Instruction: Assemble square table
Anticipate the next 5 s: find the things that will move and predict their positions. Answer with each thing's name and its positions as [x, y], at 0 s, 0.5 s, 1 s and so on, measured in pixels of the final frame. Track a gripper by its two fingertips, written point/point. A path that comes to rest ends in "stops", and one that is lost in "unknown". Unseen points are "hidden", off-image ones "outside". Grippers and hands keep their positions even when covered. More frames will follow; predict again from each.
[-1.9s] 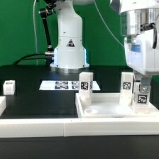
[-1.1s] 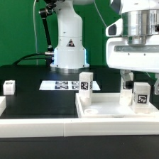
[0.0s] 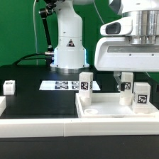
white square tabletop: [115, 109] [113, 108] [110, 108] [107, 107] [105, 107] stops
white table leg: [141, 98] [139, 98] [136, 98] [131, 98] [129, 98] stops
gripper: [126, 90]/[156, 91] [131, 91]/[148, 91] [133, 91]/[146, 91] [124, 90]/[137, 92] [117, 83]/[146, 85] [108, 76]/[138, 77] [99, 79]/[127, 79] [86, 78]/[113, 77] [54, 77]/[81, 77] [25, 78]/[53, 78] [8, 78]/[34, 78]

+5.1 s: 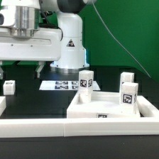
gripper: [5, 79]/[31, 78] [7, 80]/[32, 79] [8, 82]/[31, 80] [9, 82]/[31, 80] [6, 83]/[28, 81] [3, 83]/[25, 79] [6, 85]/[28, 81] [3, 86]/[25, 84] outside/[16, 86] outside/[17, 86] outside/[16, 88]

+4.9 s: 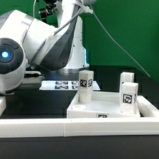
white table leg: [9, 87] hidden hidden hidden [15, 84] [22, 85] [33, 84] [41, 85] [47, 85] [57, 82] [75, 75]
gripper: outside/[16, 88] [1, 89]/[11, 89] [3, 89]/[13, 88] [8, 82]/[18, 82] [9, 82]/[20, 82] [16, 80]/[27, 80] [29, 76]/[40, 77] [34, 76]/[46, 77] [48, 71]/[60, 72] [50, 73]/[63, 74] [70, 62]/[83, 64]

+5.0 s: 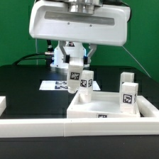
white table leg: [75, 75] [77, 76] [85, 76] [83, 81] [82, 82] [82, 83] [81, 84] [80, 85] [80, 88] [81, 90] [80, 93]
gripper: [70, 62]/[83, 64] [72, 63]/[85, 64] [79, 64]/[92, 64] [76, 67]/[90, 67] [76, 69]/[90, 69] [79, 70]/[92, 71] [76, 69]/[89, 69] [75, 69]/[88, 70] [75, 73]/[88, 74] [75, 75]/[88, 77] [75, 79]/[88, 80]

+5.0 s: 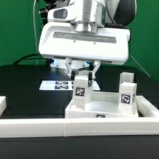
white table leg: [80, 93] [79, 94] [78, 94] stops
gripper: [75, 79]/[88, 80] [74, 80]/[87, 81] [66, 79]/[95, 82] [63, 74]/[92, 77] [64, 76]/[92, 78] [65, 80]/[93, 81] [65, 81]/[93, 81] [63, 82]/[91, 82] [64, 82]/[93, 83] [71, 83]/[84, 83] [72, 82]/[84, 84]

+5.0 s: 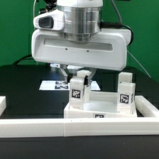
white square tabletop: [102, 107] [101, 106] [99, 105] [99, 105] [100, 105] [100, 105] [100, 105] [99, 105] [99, 106] [98, 106] [93, 106]
white table leg: [84, 86] [79, 86] [73, 87] [73, 87] [73, 87] [73, 87] [73, 87] [73, 87] [73, 87] [73, 87] [65, 88]
white table leg: [125, 89] [119, 88] [112, 86] [112, 86] [112, 86] [112, 86] [112, 86] [112, 86] [112, 87] [112, 87] [103, 86]
white table leg: [126, 98] [127, 96] [127, 94] [127, 94] [127, 94] [127, 94] [127, 94] [127, 95] [125, 95] [124, 95] [122, 93]
white table leg: [77, 94] [79, 94] [81, 95] [81, 95] [81, 95] [81, 95] [81, 95] [80, 95] [78, 95] [77, 95] [78, 96]
gripper: [72, 82]/[84, 84] [75, 82]/[86, 85] [80, 83]/[87, 87] [76, 82]/[92, 89] [72, 84]/[96, 90] [71, 84]/[101, 86] [68, 87]/[96, 86] [73, 87]/[90, 87] [75, 87]/[88, 87] [71, 87]/[84, 88] [74, 88]/[84, 90]

